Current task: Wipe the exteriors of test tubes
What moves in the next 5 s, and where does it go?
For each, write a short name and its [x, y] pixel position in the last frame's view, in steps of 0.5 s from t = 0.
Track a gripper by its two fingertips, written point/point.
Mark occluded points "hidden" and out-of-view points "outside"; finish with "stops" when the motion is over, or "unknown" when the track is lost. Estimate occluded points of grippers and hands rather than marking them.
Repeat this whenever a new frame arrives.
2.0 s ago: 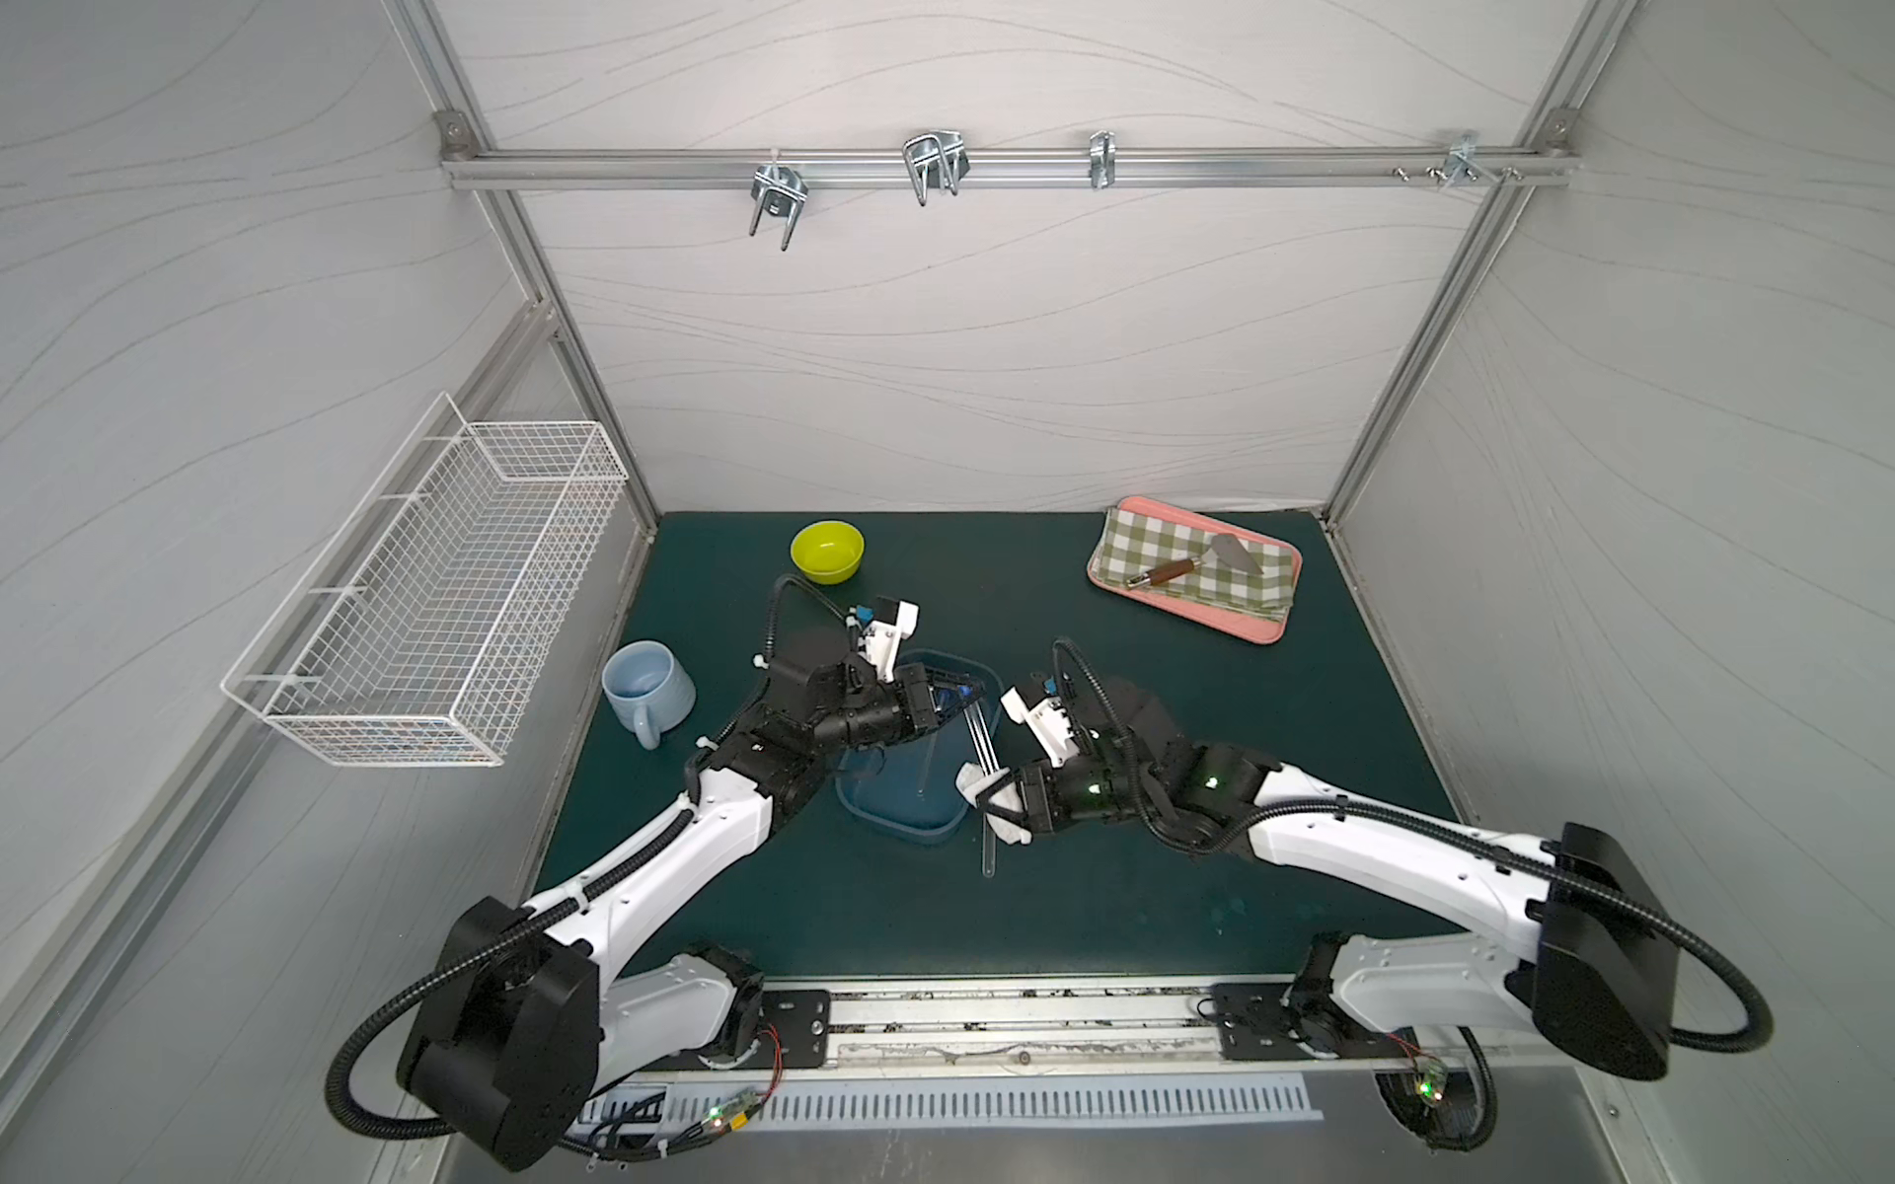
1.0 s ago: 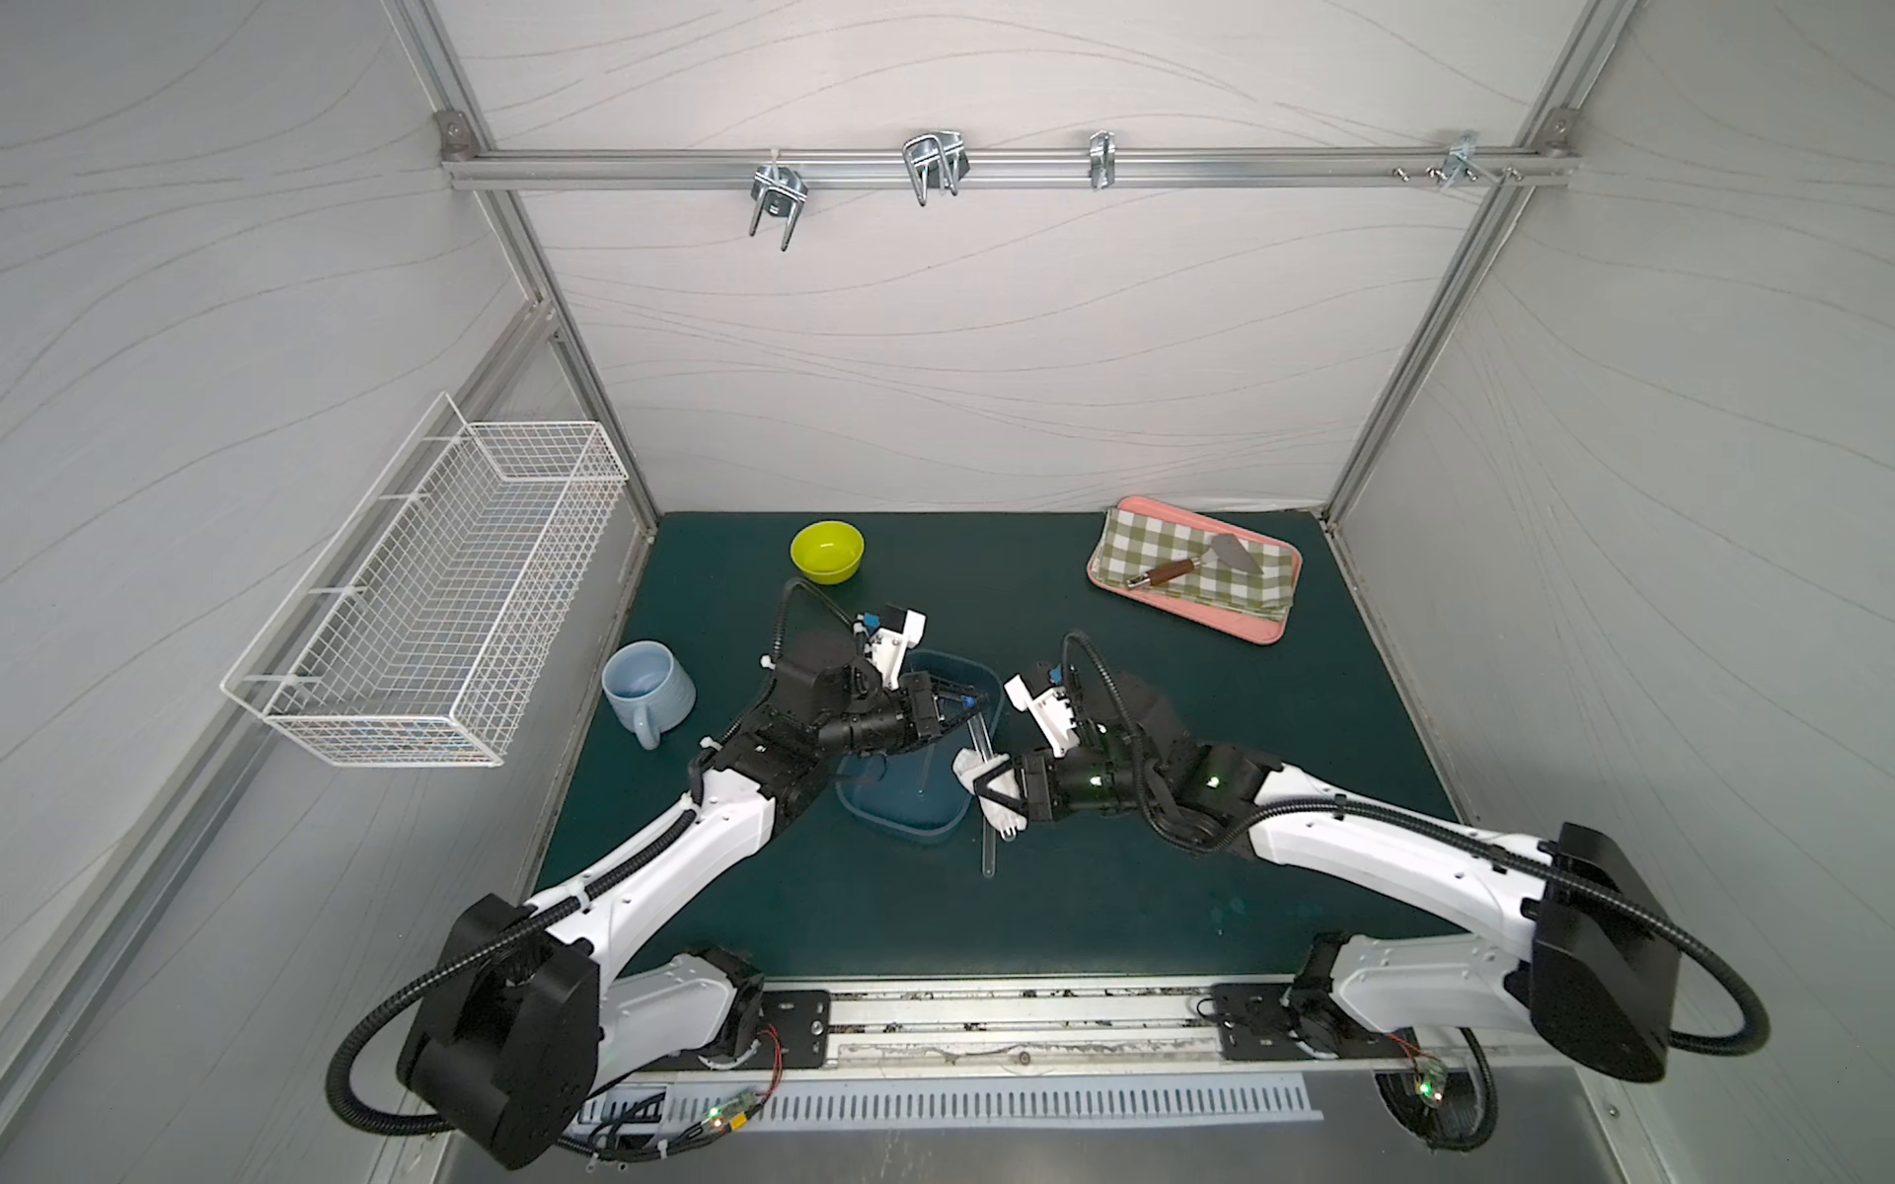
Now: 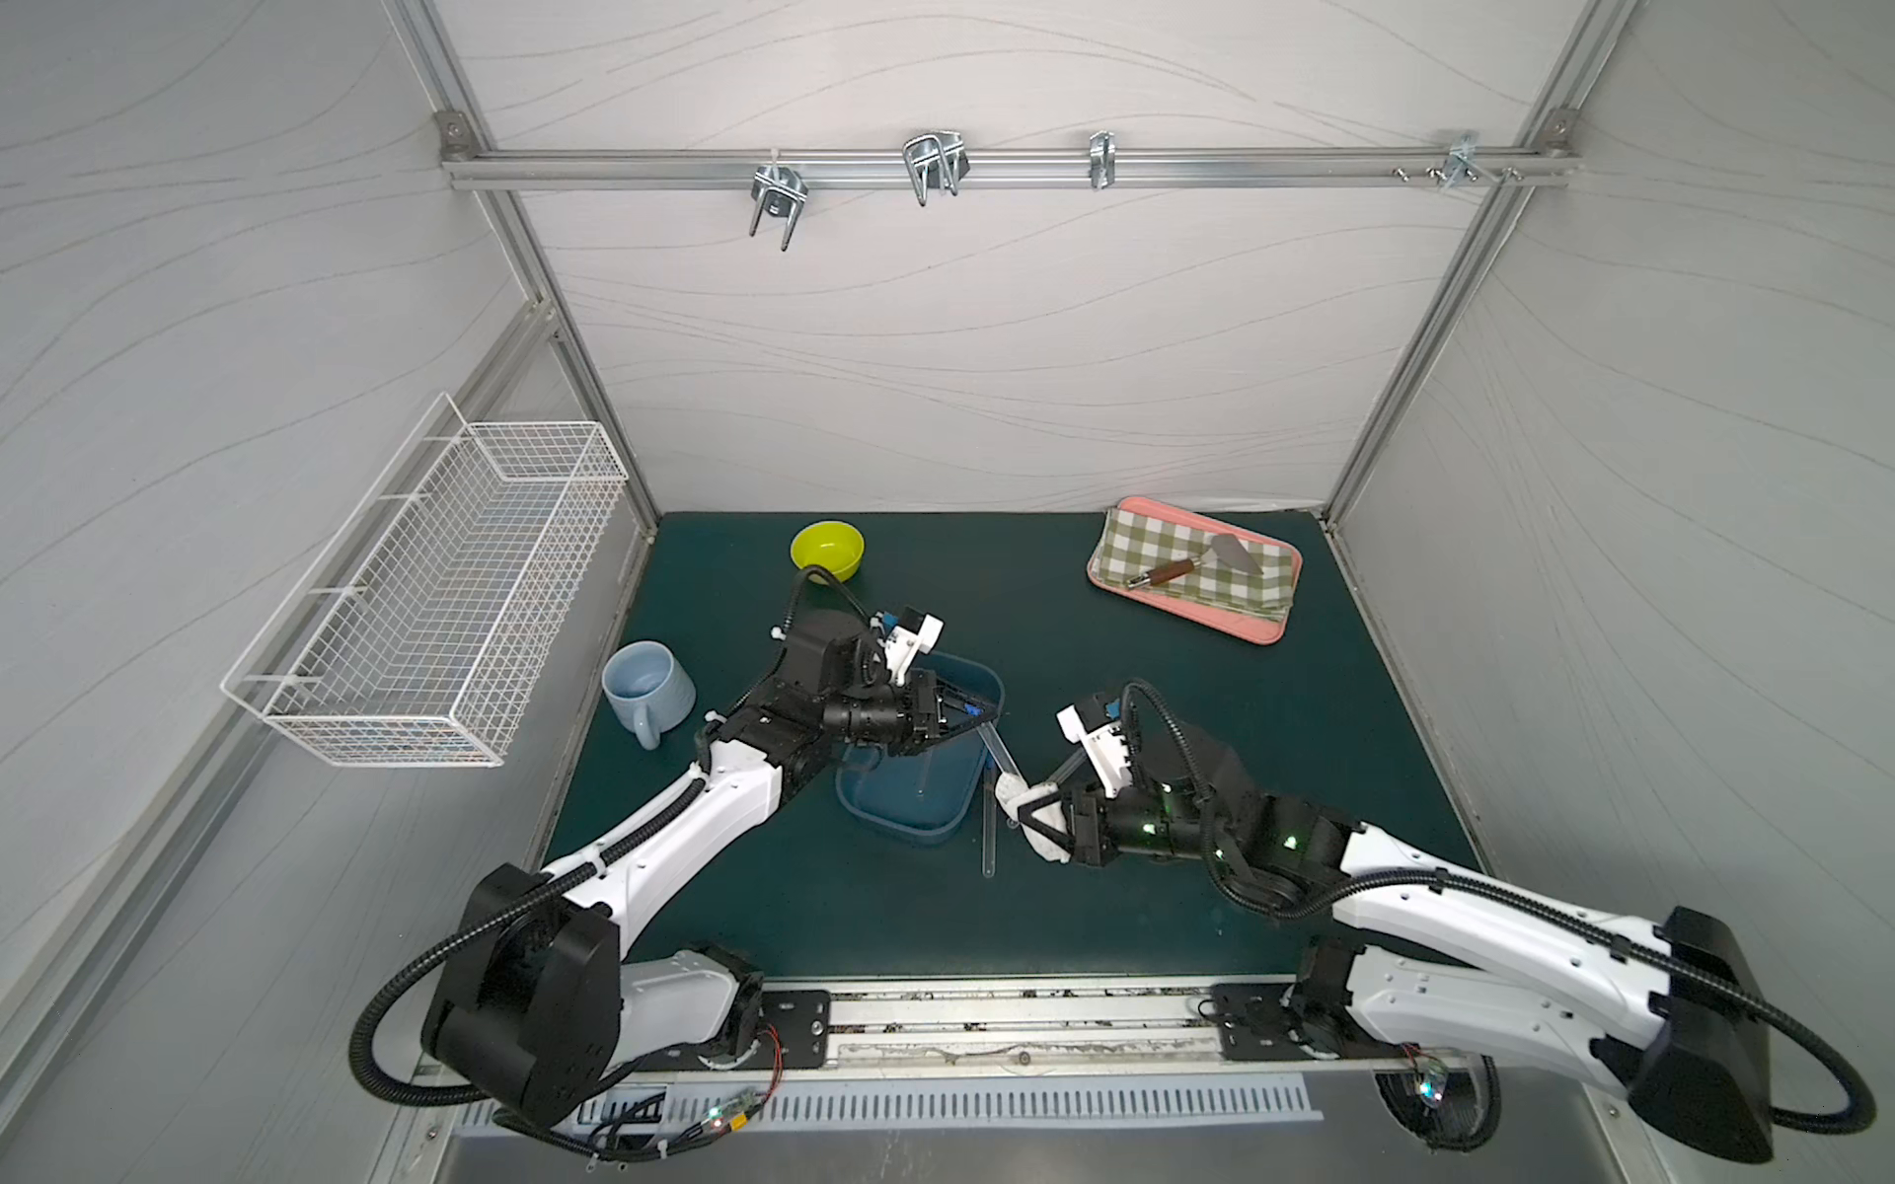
white wipe: [1030, 817] [1001, 786] [971, 755] [962, 716] [998, 740] [1035, 754] [1093, 765] [1106, 770] [1112, 777] [1124, 797] [1133, 812]
blue-capped test tube: [1001, 755] [980, 736] [959, 716] [965, 728] [971, 749] [962, 747] [930, 728] [906, 728] stops
left gripper: [986, 704]/[983, 719] [967, 679]/[964, 696] [947, 654]/[944, 672] [944, 666]/[942, 681] [951, 684]/[951, 699] [953, 683]/[949, 696] [937, 669]/[925, 677] [921, 681]/[906, 683] [922, 680]/[906, 680] stops
right gripper: [1016, 808]/[1019, 820] [987, 778]/[990, 790] [959, 749]/[962, 761] [947, 707]/[951, 719] [980, 734]/[983, 746] [1020, 748]/[1023, 760] [1077, 757]/[1077, 768] [1088, 764]/[1088, 776] [1098, 767]/[1098, 779] [1109, 786]/[1109, 798] [1117, 799]/[1119, 810]

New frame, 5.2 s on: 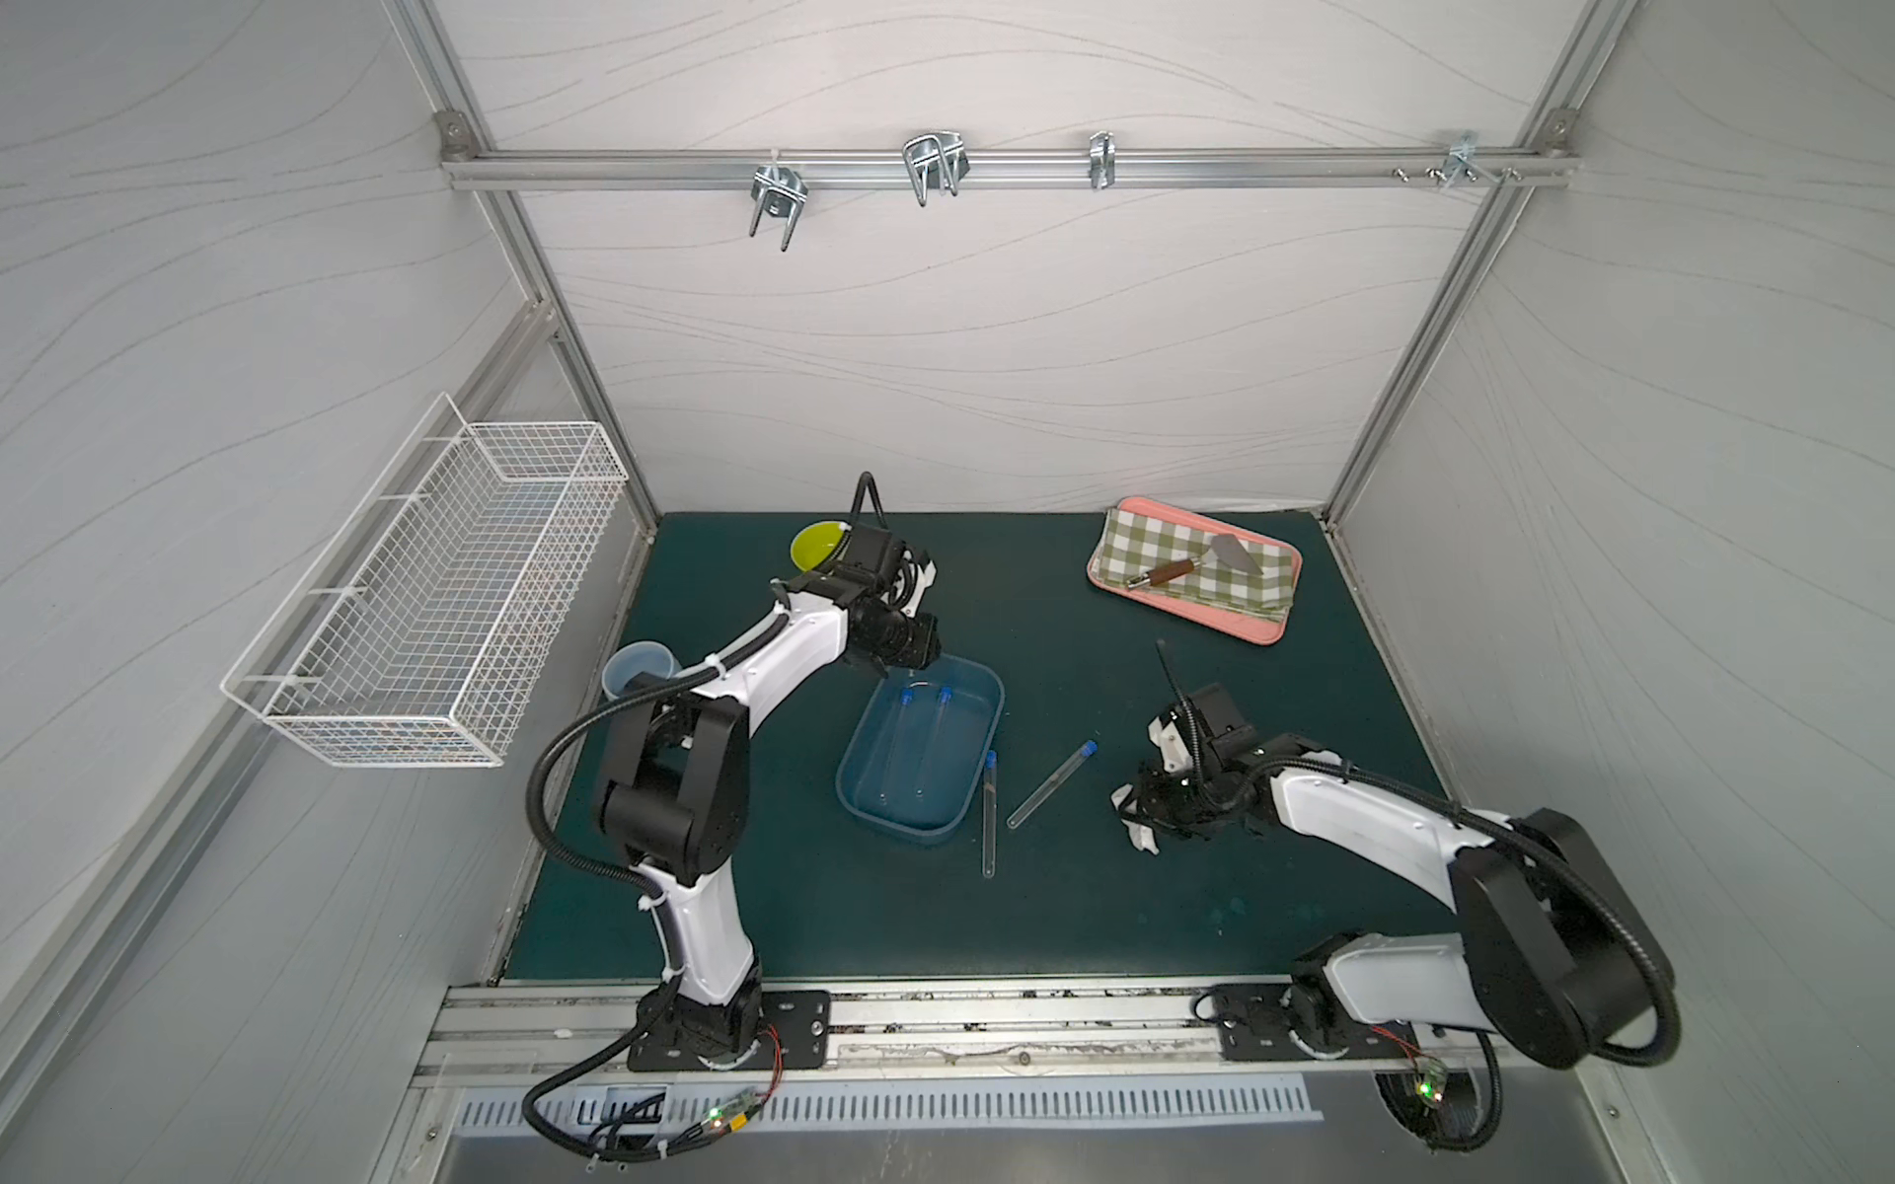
blue-capped test tube: [1051, 784] [1051, 784] [1051, 784] [1051, 784] [1051, 784] [1051, 784] [1057, 786] [1062, 787] [1063, 739] [1087, 713] [1087, 710]
left gripper: [930, 660]/[906, 660] [927, 657]/[909, 678] [921, 678]/[909, 702] [906, 719]/[900, 746] [918, 731]/[909, 755] [924, 728]/[915, 752] [933, 731]/[924, 755] [943, 734]/[934, 757] [981, 754]/[972, 774] [1025, 760]/[1020, 781] [1054, 758]/[1051, 777]
right gripper: [1119, 802]/[1122, 814] [1125, 778]/[1134, 793] [1149, 722]/[1158, 743] [1072, 731]/[1090, 746] [1066, 743]/[1093, 755] [1072, 752]/[1090, 764] [1068, 749]/[1084, 757] [1064, 746]/[1079, 750] [1067, 688]/[1077, 698] [1092, 657]/[1098, 672] [1089, 656]/[1095, 672]

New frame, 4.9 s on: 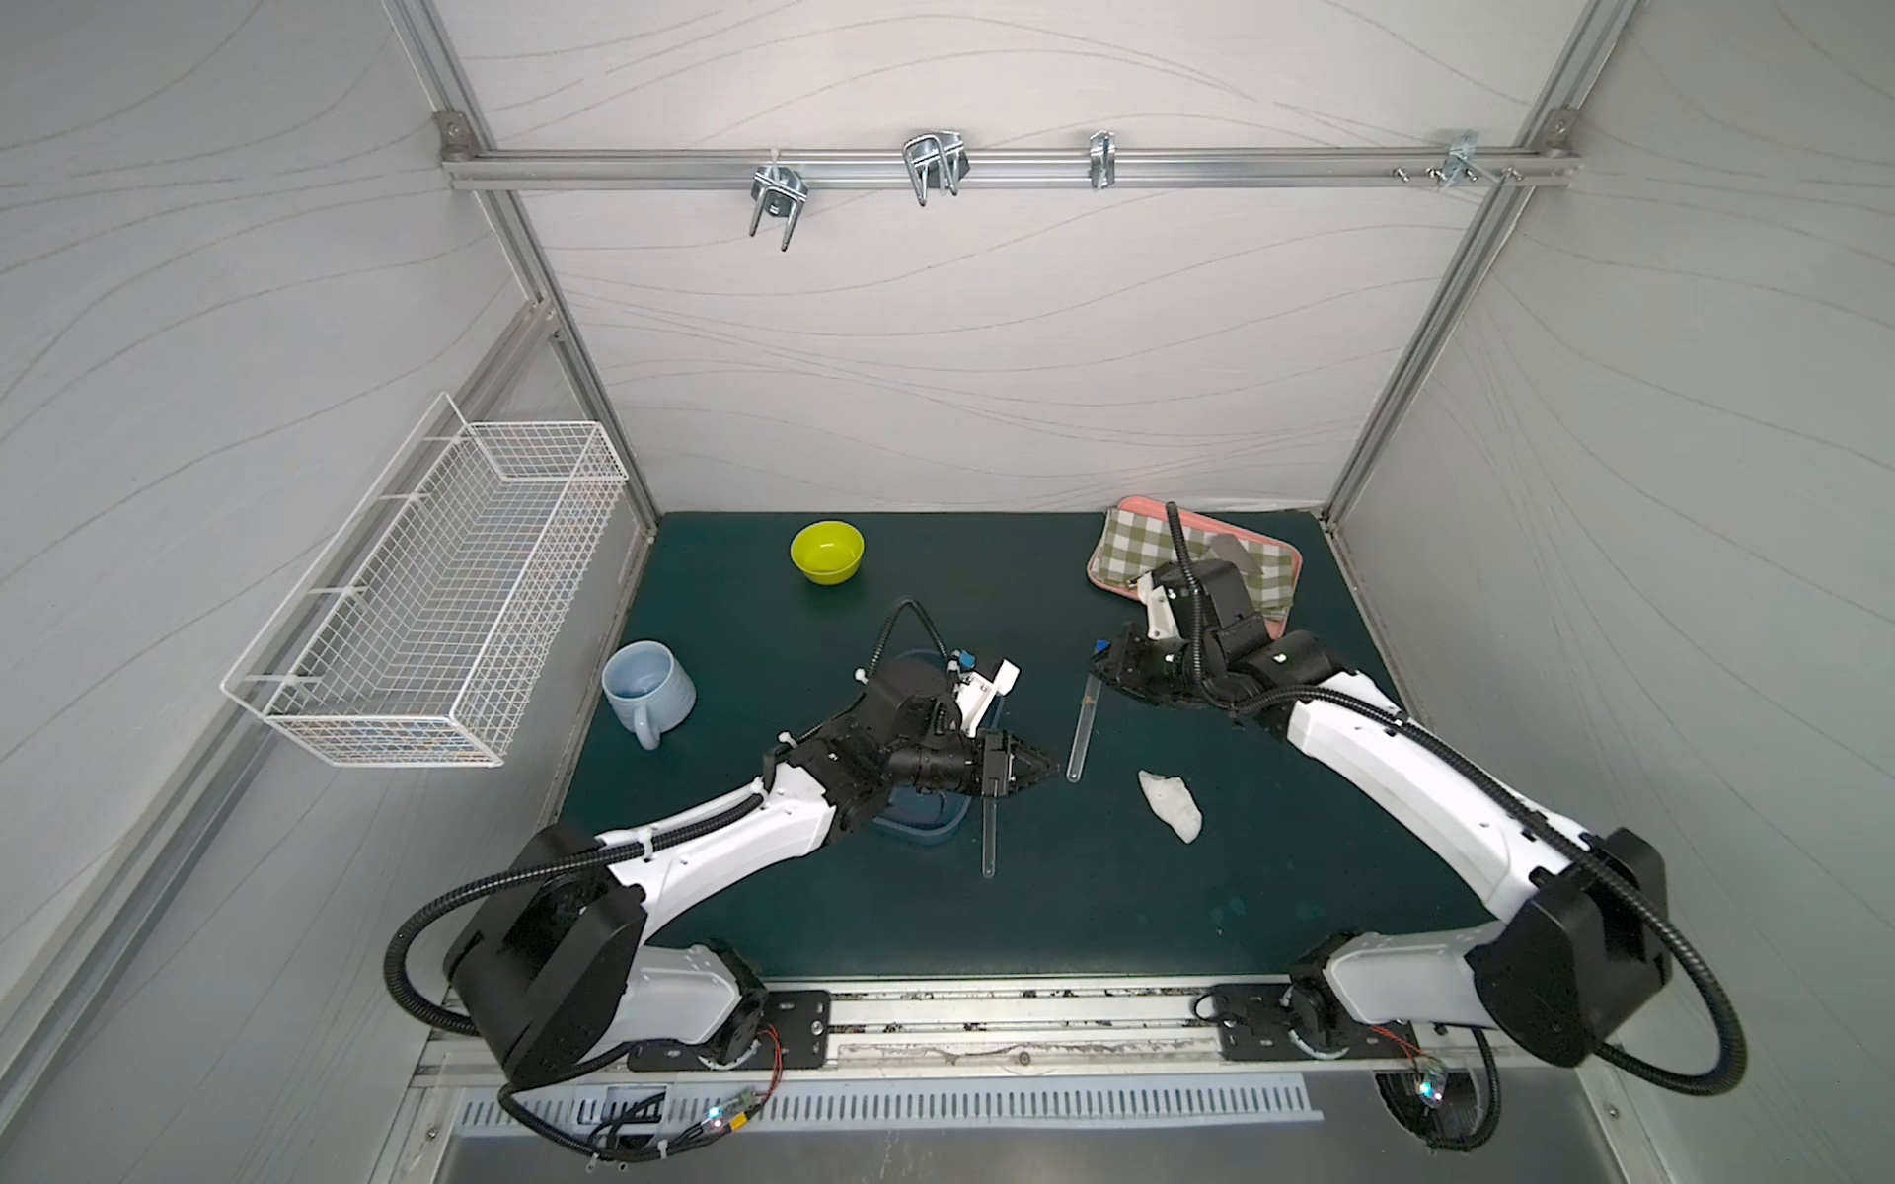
white wipe: [1170, 802] [1170, 802] [1170, 802] [1170, 802] [1168, 802] [1167, 802] [1149, 790] [1128, 696] [1079, 698] [1038, 710] [1031, 712]
blue-capped test tube: [1087, 710] [1087, 708] [1087, 705] [1059, 697] [1029, 697] [1022, 704] [1022, 704] [1022, 710] [1028, 701] stops
right gripper: [1090, 657]/[1095, 672] [1088, 652]/[1095, 671] [1087, 647]/[1095, 669] [1130, 666]/[1139, 688] [1148, 718]/[1163, 734] [1128, 770]/[1152, 778] [1125, 752]/[1137, 758] [1137, 669]/[1140, 678] [1083, 667]/[1086, 677] [1032, 676]/[1035, 685] [1013, 673]/[1016, 681]

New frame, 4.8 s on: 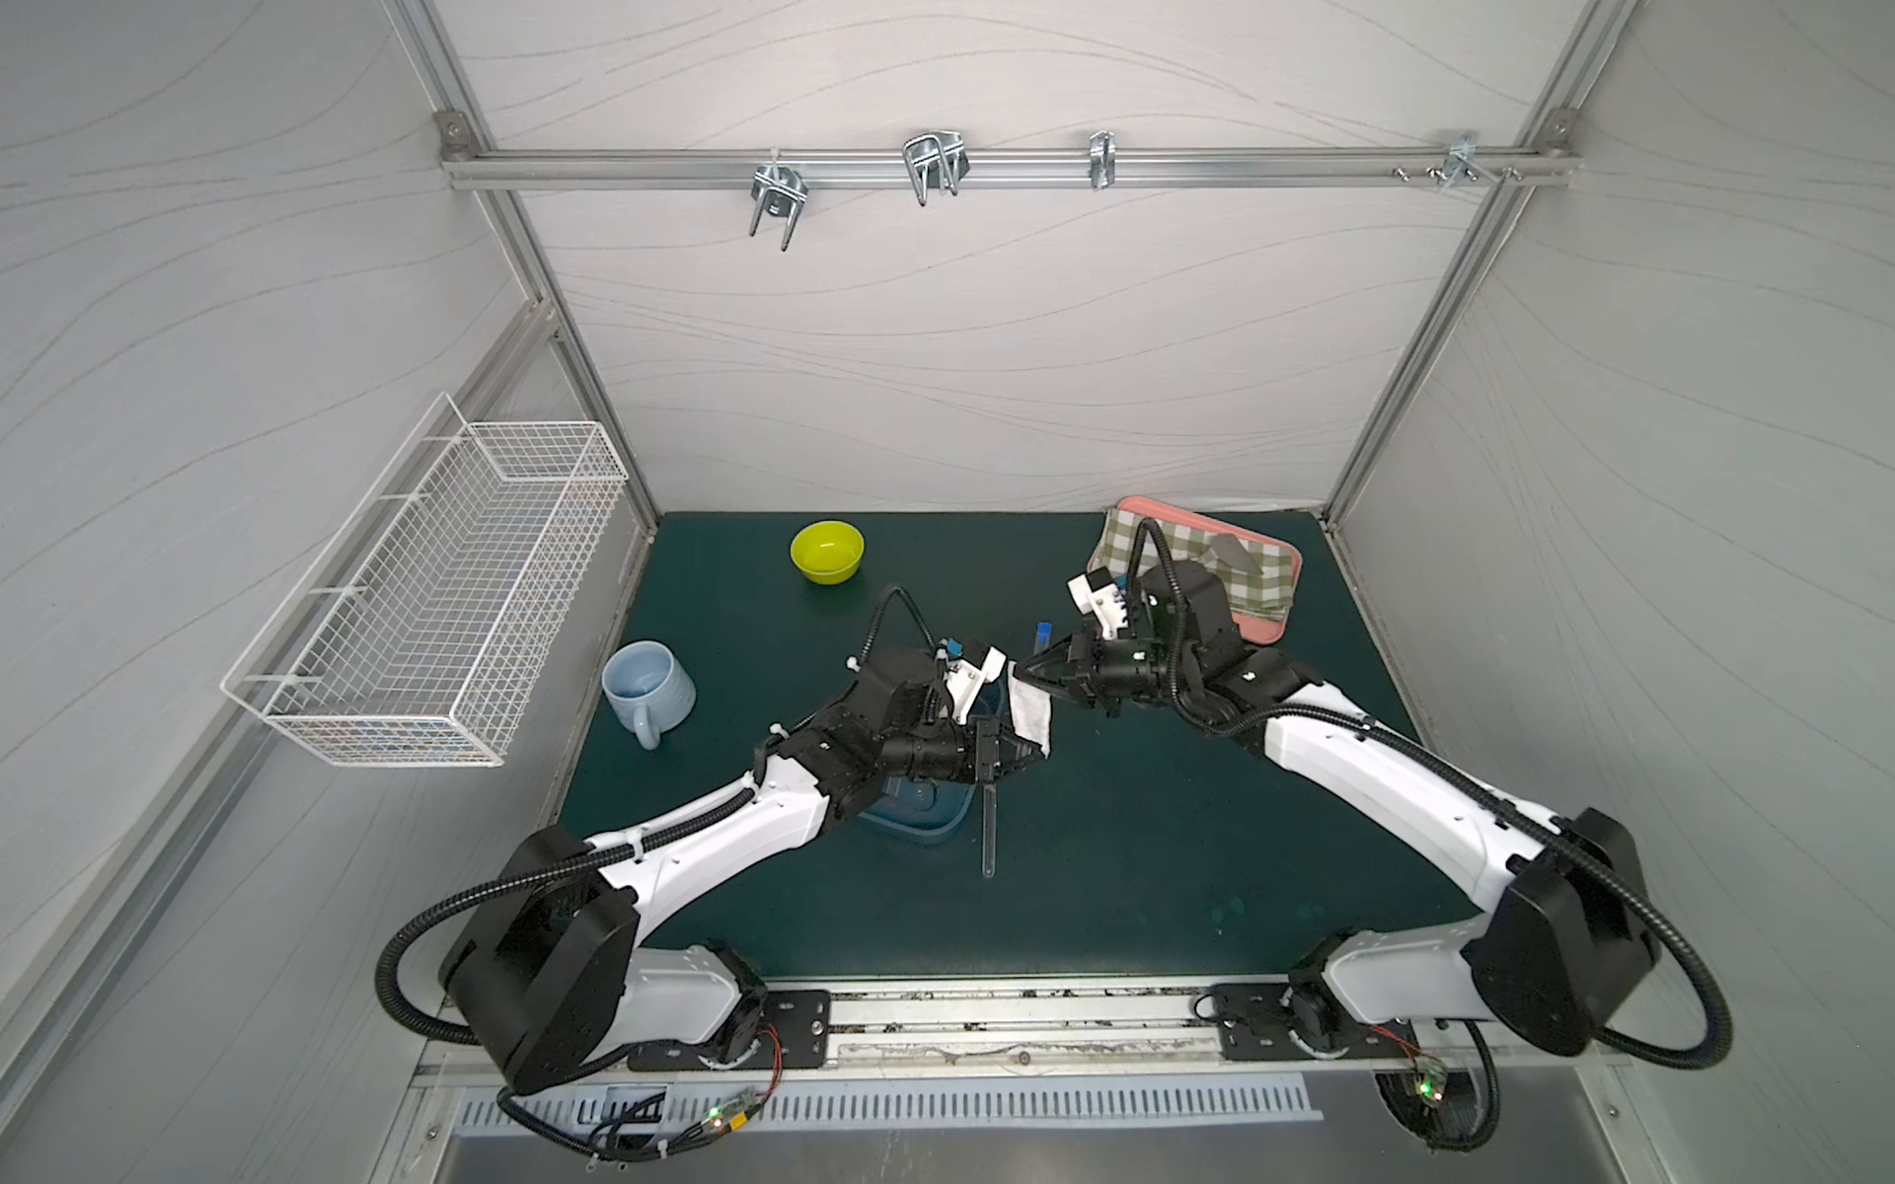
right gripper: [1016, 669]/[1019, 678] [1010, 678]/[1013, 687] [1001, 669]/[1004, 678] [994, 641]/[1001, 659] [1051, 654]/[1054, 675] [1013, 707]/[1016, 725] [1004, 699]/[1007, 710] stops

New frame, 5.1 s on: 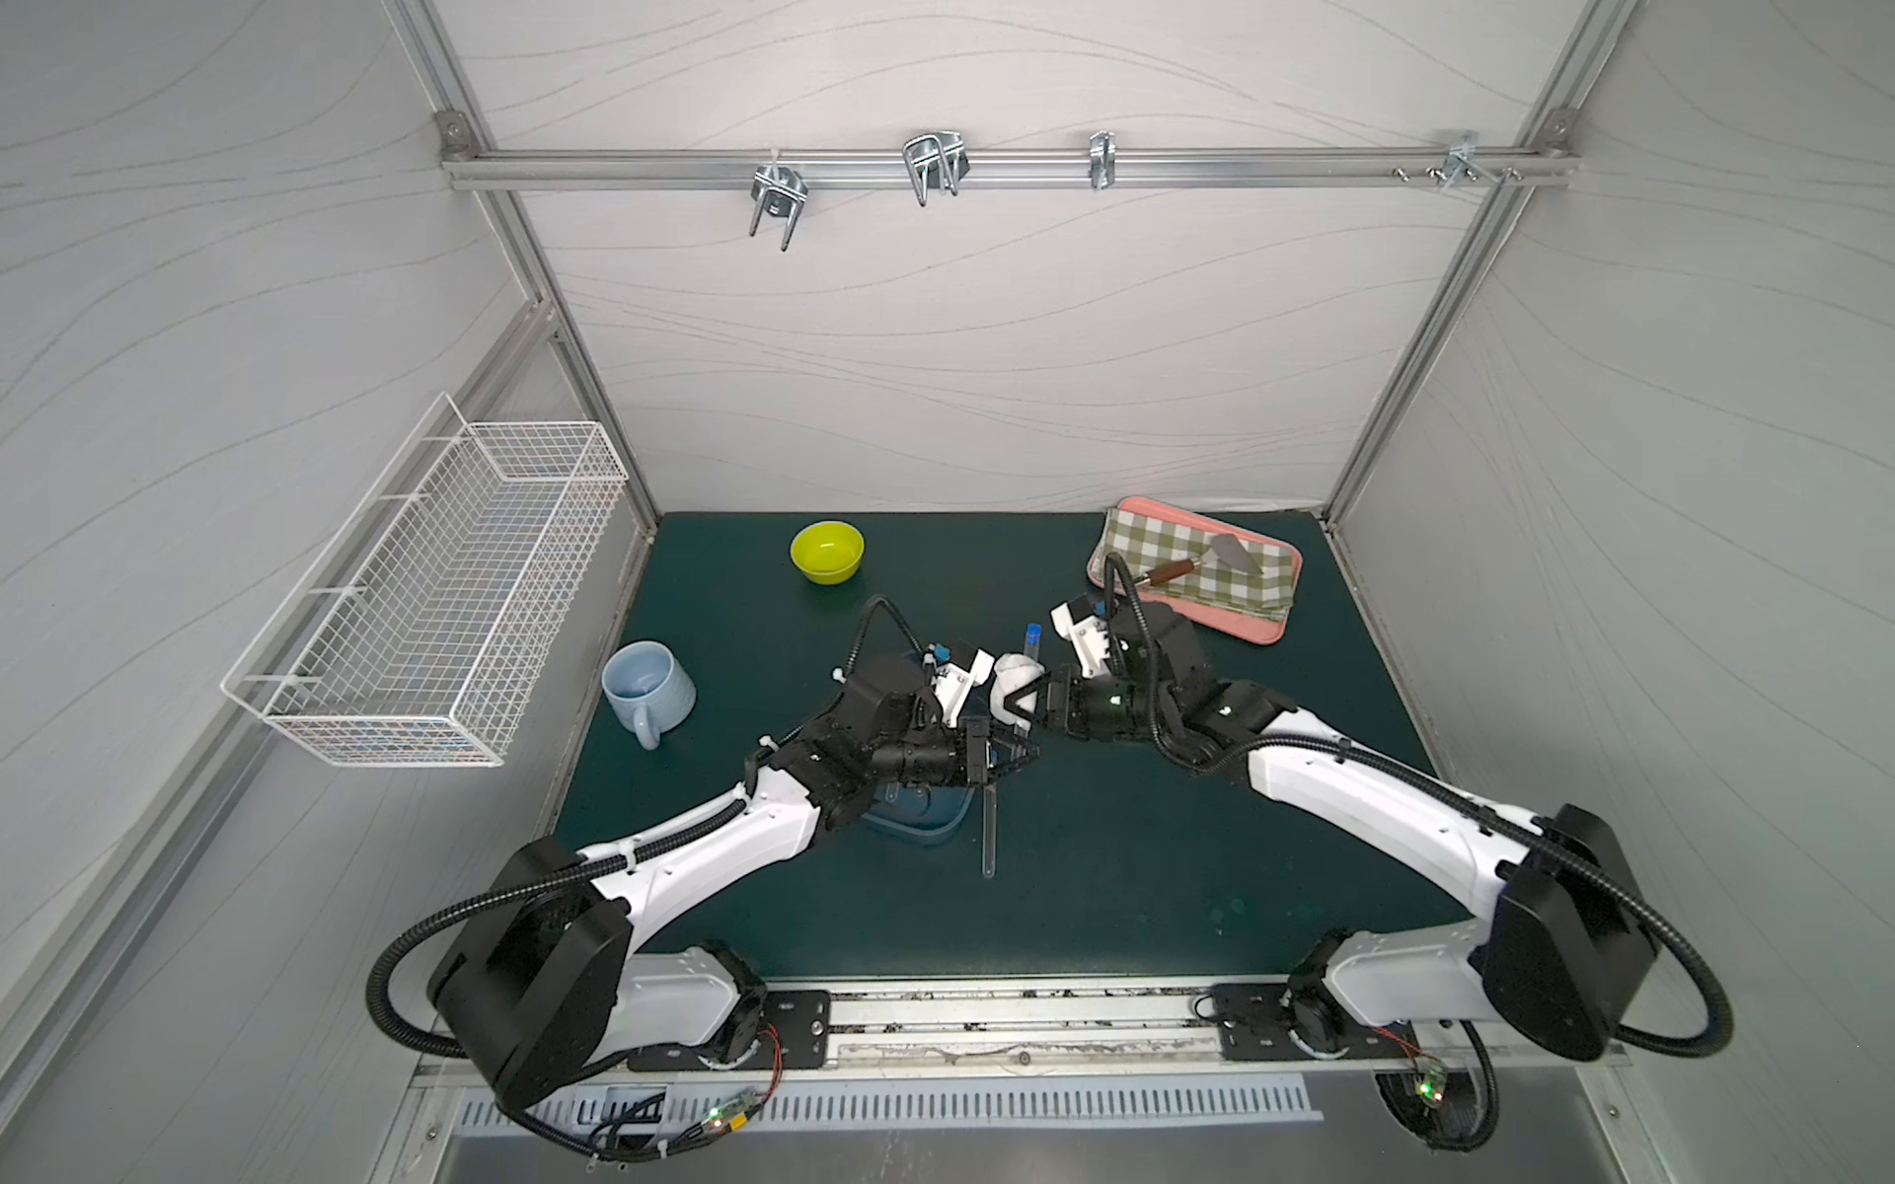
white wipe: [1016, 690] [1016, 687] [1019, 651] [1017, 661] [1016, 670] [1014, 677] [1014, 673] [1010, 694] [1011, 659] [1007, 688] [1007, 669]
right gripper: [1004, 696]/[1007, 707] [1004, 693]/[1007, 704] [1007, 654]/[1010, 666] [1005, 665]/[1008, 677] [1004, 676]/[1007, 688] [1002, 683]/[1005, 694] [1001, 678]/[1004, 690] [995, 697]/[998, 709] [997, 663]/[1000, 675] [992, 694]/[995, 706] [992, 675]/[995, 687]

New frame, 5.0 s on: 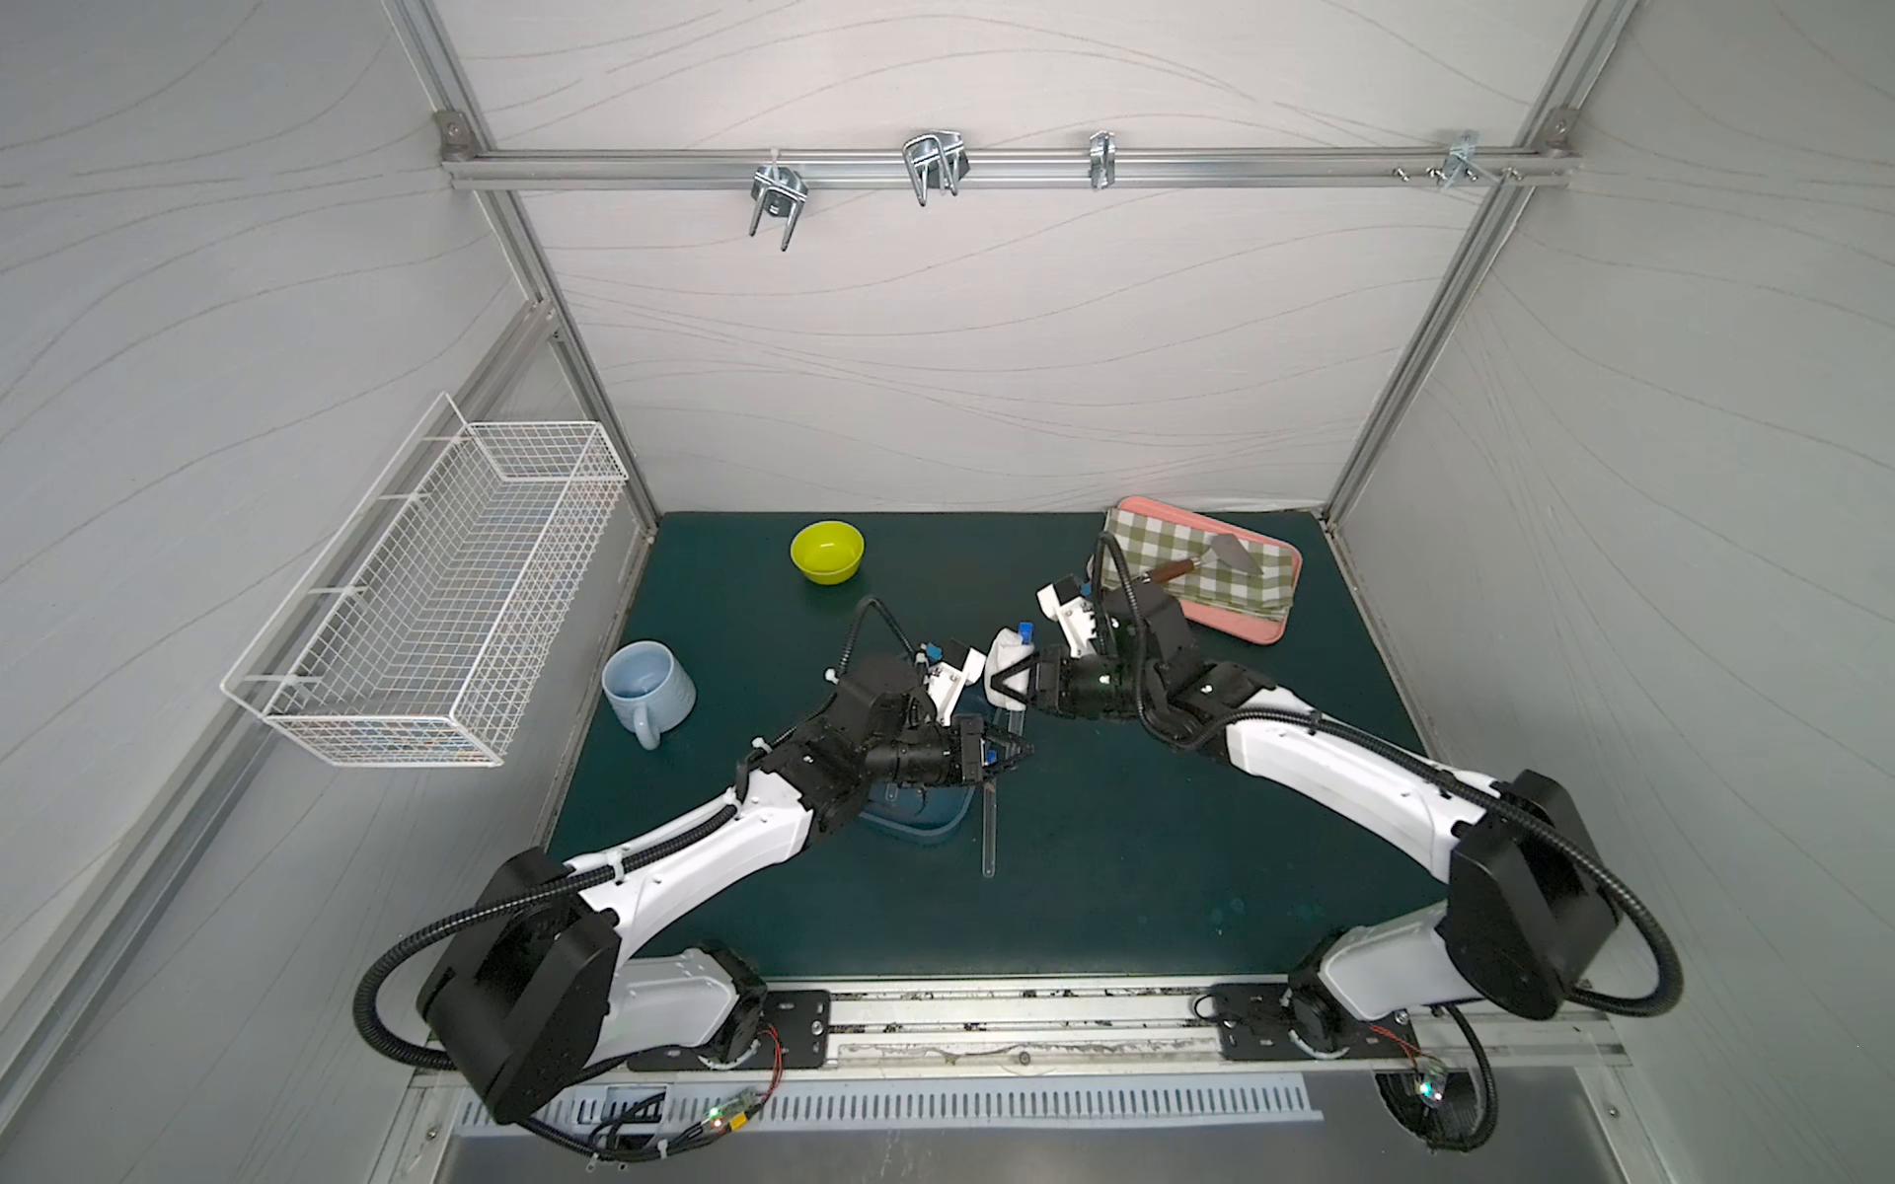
white wipe: [1007, 669] [1011, 675] [1014, 709] [1002, 761] [995, 761] [998, 750] [995, 749] [991, 765] [990, 735] [996, 722] [1003, 702]
blue-capped test tube: [1019, 693] [1025, 679] [1029, 701] [1019, 752] [1010, 752] [1007, 749] [1004, 746] [998, 735] stops
left gripper: [1024, 746]/[1024, 758] [1018, 732]/[1018, 750] [984, 706]/[984, 729] [987, 683]/[987, 704] [1008, 689]/[1008, 710] [1010, 690]/[1010, 705] [1007, 684]/[1007, 699] [1000, 676]/[1000, 691] stops
right gripper: [992, 675]/[995, 687] [996, 683]/[999, 695] [1003, 716]/[1006, 728] [992, 770]/[995, 782] [984, 772]/[987, 784] [983, 756]/[986, 768] [980, 758]/[983, 769] [974, 771]/[977, 783] [972, 739]/[975, 751] [981, 728]/[984, 740] [988, 706]/[991, 718]

